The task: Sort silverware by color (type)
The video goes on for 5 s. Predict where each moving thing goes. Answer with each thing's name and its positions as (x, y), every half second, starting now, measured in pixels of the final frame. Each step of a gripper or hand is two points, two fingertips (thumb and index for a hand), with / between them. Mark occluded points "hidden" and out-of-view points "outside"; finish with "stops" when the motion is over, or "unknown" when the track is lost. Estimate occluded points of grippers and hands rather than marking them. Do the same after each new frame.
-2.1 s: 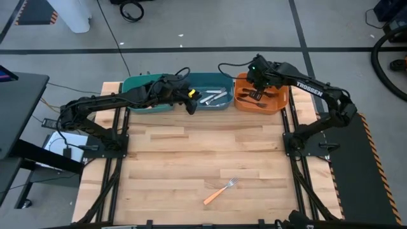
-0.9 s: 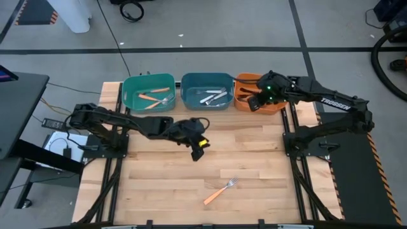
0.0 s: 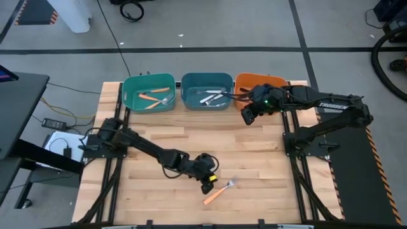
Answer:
fork with orange handle: (221, 191) (221, 191) (221, 191) (221, 191) (221, 191) (221, 191) (220, 190) (220, 184) (227, 174) (229, 147) (232, 134)
robot's left gripper: (216, 177)/(217, 181) (215, 187)/(216, 190) (209, 186)/(209, 190) (204, 182)/(205, 186) (204, 180)/(205, 184) (203, 180)/(204, 184) (203, 178)/(205, 182) (202, 172)/(203, 176) (205, 162)/(207, 165) (214, 143)/(215, 146) (217, 124)/(217, 126)
robot's right gripper: (241, 111)/(244, 108) (238, 125)/(241, 122) (232, 171)/(232, 165) (224, 190)/(223, 185) (221, 195)/(219, 190) (223, 194)/(221, 189) (225, 191)/(223, 186) (223, 187)/(223, 187) (227, 180)/(227, 179) (233, 147)/(233, 147) (232, 135)/(233, 135)

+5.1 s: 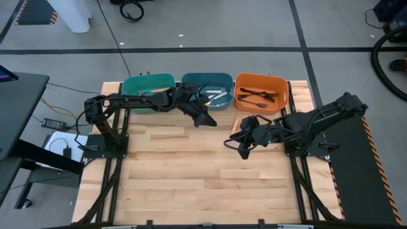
fork with orange handle: (233, 132) (232, 131) (231, 130) (231, 130) (231, 130) (234, 133) (236, 137) (227, 129) (219, 87) (220, 79) (215, 85)
robot's left gripper: (216, 124)/(217, 125) (209, 110)/(208, 111) (196, 101)/(195, 103) (194, 103)/(194, 106) (194, 103)/(194, 106) (194, 101)/(193, 104) (191, 97)/(191, 100) (191, 96)/(191, 98) (202, 83)/(203, 85) (210, 82)/(212, 83) (211, 80)/(213, 82)
robot's right gripper: (231, 137)/(231, 137) (224, 142)/(227, 140) (230, 140)/(234, 140) (229, 137)/(233, 137) (231, 135)/(235, 136) (236, 141)/(239, 141) (238, 145)/(239, 145) (228, 138)/(229, 138) (218, 94)/(219, 94) (219, 87)/(220, 86) (215, 93)/(215, 93)

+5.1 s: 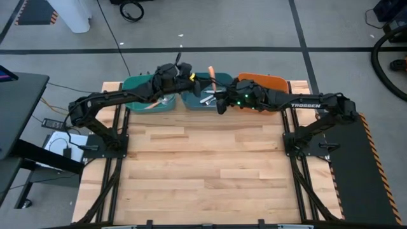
fork with orange handle: (214, 86) (211, 91) (199, 86) (165, 84) (150, 88) (153, 93) (156, 98) stops
robot's left gripper: (211, 79)/(213, 81) (210, 78)/(211, 79) (207, 75)/(208, 76) (162, 69)/(163, 71) (149, 83)/(150, 86) (150, 77)/(153, 81) (136, 65)/(141, 69) (124, 77)/(129, 80) (136, 93)/(139, 97) (145, 99)/(148, 103) (150, 103)/(152, 107)
robot's right gripper: (214, 95)/(215, 94) (211, 99)/(212, 98) (210, 100)/(212, 98) (216, 93)/(218, 90) (216, 92)/(219, 89) (221, 89)/(222, 87) (258, 84)/(260, 81) (266, 92)/(267, 89) (257, 105)/(258, 102) (252, 113)/(253, 111) (252, 114)/(253, 111)

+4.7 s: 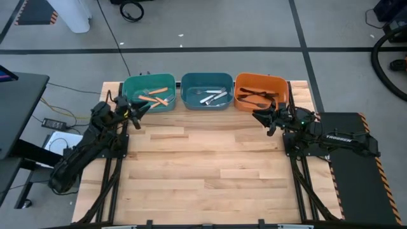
hand on the left: outside outside outside outside outside outside (360, 104)/(361, 109) (277, 50)/(279, 55) (230, 32)/(233, 38) (174, 30)/(177, 34) (117, 27)/(121, 31)

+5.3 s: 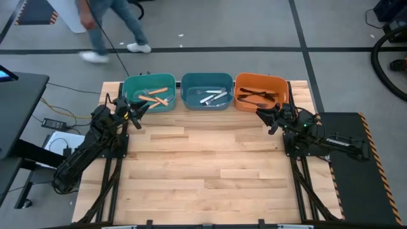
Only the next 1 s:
hand on the left: (83, 25)/(88, 29) (70, 21)/(74, 24) (57, 17)/(61, 20)

